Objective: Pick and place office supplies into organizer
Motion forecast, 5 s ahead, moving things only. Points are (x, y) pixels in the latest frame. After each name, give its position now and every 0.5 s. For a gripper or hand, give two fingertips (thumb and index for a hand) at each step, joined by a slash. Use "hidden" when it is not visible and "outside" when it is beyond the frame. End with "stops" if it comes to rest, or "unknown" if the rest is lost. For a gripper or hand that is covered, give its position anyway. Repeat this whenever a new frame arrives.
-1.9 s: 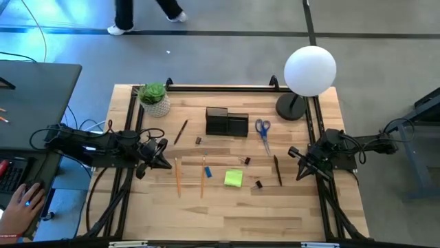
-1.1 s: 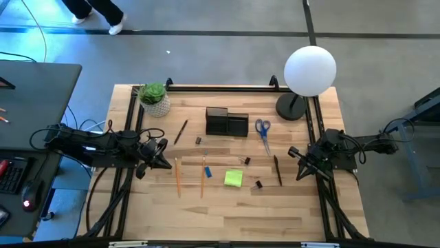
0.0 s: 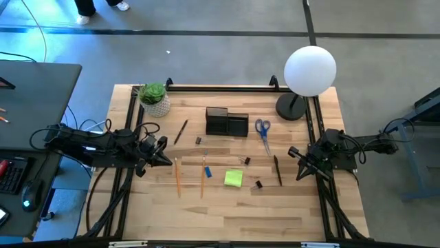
robot's left gripper: (172, 165)/(172, 165) (175, 155)/(175, 155) (177, 147)/(177, 147) (172, 130)/(172, 130) (175, 126)/(176, 131) (184, 127)/(186, 134) (185, 125)/(189, 131) (182, 128)/(186, 132) (183, 129)/(186, 134) (181, 130)/(185, 134) (178, 132)/(182, 136)
robot's right gripper: (297, 180)/(297, 180) (295, 179)/(295, 179) (301, 174)/(301, 174) (293, 109)/(293, 109) (290, 112)/(290, 112) (281, 120)/(282, 118) (274, 125)/(276, 120) (261, 125)/(263, 120) (248, 126)/(250, 121) stops

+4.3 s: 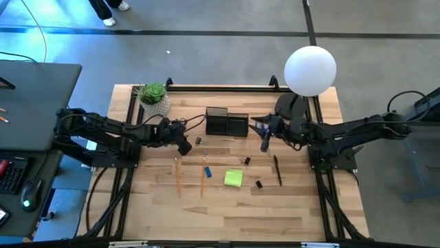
black pen: hidden (181, 132) (181, 132) (181, 132) (181, 132) (181, 132) (182, 133) (186, 133) (191, 136) (196, 141) (203, 145)
robot's left gripper: (185, 131)/(188, 136) (179, 131)/(183, 135) (179, 132)/(182, 136) (178, 132)/(182, 136) (178, 134)/(182, 138) (178, 135)/(182, 139) (181, 137)/(181, 138) (183, 138)/(183, 138) (187, 134)/(188, 134) (190, 136)/(190, 136) (199, 142)/(199, 143)
robot's right gripper: (248, 125)/(251, 119) (248, 124)/(250, 119) (248, 126)/(250, 120) (247, 128)/(249, 122) (247, 128)/(249, 122) (247, 128)/(249, 122) (247, 128)/(249, 122) (247, 128)/(249, 122) (246, 129)/(248, 123) (238, 133)/(240, 128) (226, 138)/(226, 134)

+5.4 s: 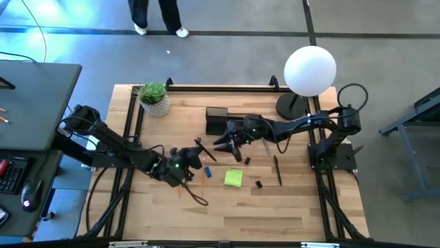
black pen: (206, 150) (205, 152) (205, 153) (207, 154) (209, 151) (211, 138) (212, 123) (212, 115) (212, 110) stops
hand (walking person) on the left: outside outside (145, 9)/(143, 14) (153, 17)/(151, 22) (173, 19)/(171, 25) (171, 34)/(168, 39) (176, 64)/(173, 69) outside outside outside outside
robot's left gripper: (203, 148)/(203, 148) (203, 150)/(202, 150) (204, 150)/(203, 150) (204, 152)/(204, 151) (205, 157)/(205, 157) (202, 148)/(202, 149) (203, 151)/(203, 151) (206, 143)/(206, 144) (203, 134)/(203, 135) (203, 139)/(203, 139) (203, 139)/(203, 139)
robot's right gripper: (215, 151)/(214, 146) (213, 151)/(212, 141) (208, 156)/(207, 147) (204, 158)/(203, 152) (205, 155)/(205, 154) (207, 137)/(207, 137) (208, 124)/(208, 123) (210, 114)/(211, 113) (210, 105)/(211, 104) stops

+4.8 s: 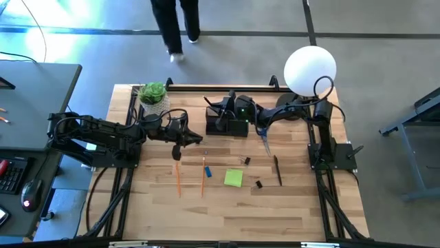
black pen: (212, 107) (212, 110) (214, 114) stops
robot's left gripper: (203, 138)/(203, 139) (203, 138)/(203, 139) (203, 136)/(203, 137) (203, 139)/(203, 140) (201, 144)/(201, 144) (198, 148)/(198, 148) (180, 158)/(180, 158) (173, 168)/(174, 168) (178, 170)/(179, 171) stops
robot's right gripper: (209, 107)/(210, 106) (210, 111)/(211, 109) (210, 111)/(211, 109) (207, 110)/(209, 106) (211, 120)/(213, 113) (224, 134)/(226, 129) (222, 135)/(224, 130) (218, 145)/(219, 140) (230, 162)/(230, 157) (253, 162)/(254, 158) (273, 148)/(273, 146)

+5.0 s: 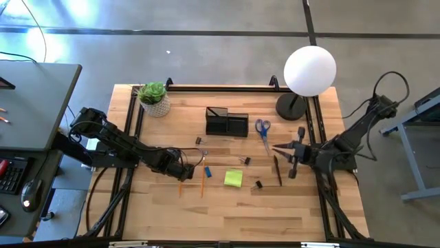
orange pencil: (181, 177) (179, 174) (179, 175) (179, 175) (183, 173) (187, 170) (187, 171) (188, 170) (188, 170) (188, 169) hidden
robot's left gripper: (179, 171)/(180, 172) (178, 170)/(183, 171) (178, 169)/(184, 170) (179, 169)/(179, 169) (185, 167)/(185, 167) (209, 163)/(209, 163) (193, 163)/(194, 163) (192, 162)/(196, 166) (192, 161)/(194, 163) stops

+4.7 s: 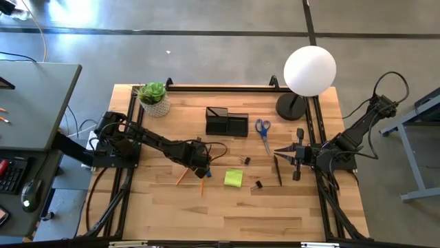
orange pencil: (188, 169) hidden hidden hidden (226, 154) stops
robot's left gripper: (193, 160)/(195, 162) (194, 160)/(194, 160) (205, 154)/(205, 154) (223, 139)/(223, 139) (229, 138)/(229, 138) (231, 141)/(231, 141) (246, 153)/(246, 153) (244, 139)/(244, 139) (218, 141)/(218, 141) (194, 137)/(194, 137) (193, 140)/(193, 140)
robot's right gripper: (274, 153)/(275, 151) (274, 153)/(275, 151) (275, 153)/(275, 151) (268, 161)/(268, 159) (266, 155)/(267, 153) (265, 137)/(266, 134) (269, 144)/(270, 141) (276, 151)/(278, 148) (277, 160)/(280, 157) (275, 165)/(278, 163) (277, 166)/(280, 164)

